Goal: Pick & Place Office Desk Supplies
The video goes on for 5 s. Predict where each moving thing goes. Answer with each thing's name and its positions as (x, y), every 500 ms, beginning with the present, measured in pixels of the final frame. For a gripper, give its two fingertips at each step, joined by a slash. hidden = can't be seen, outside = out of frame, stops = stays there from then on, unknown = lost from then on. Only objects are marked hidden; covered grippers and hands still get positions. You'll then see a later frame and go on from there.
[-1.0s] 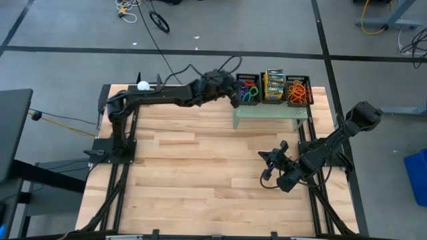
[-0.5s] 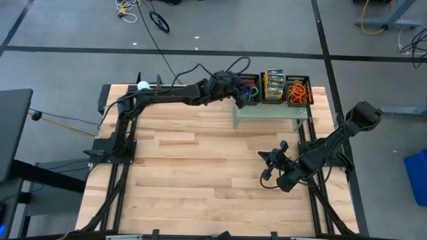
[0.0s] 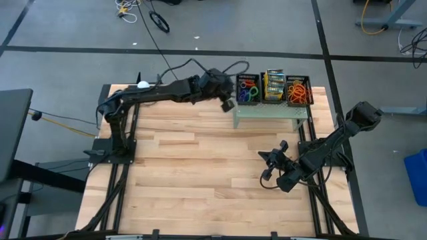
robot's left gripper: (231, 84)/(234, 89) (233, 107)/(233, 108) (228, 119)/(228, 119) (204, 124)/(204, 125) (187, 132)/(187, 132) (172, 132)/(172, 133) (166, 130)/(166, 131) (167, 125)/(167, 125) stops
robot's right gripper: (258, 153)/(258, 153) (255, 149)/(255, 148) (247, 153)/(247, 153) (256, 151)/(256, 151) (261, 148)/(261, 148) (267, 142)/(267, 142) (269, 137)/(269, 137) (272, 124)/(272, 123) stops

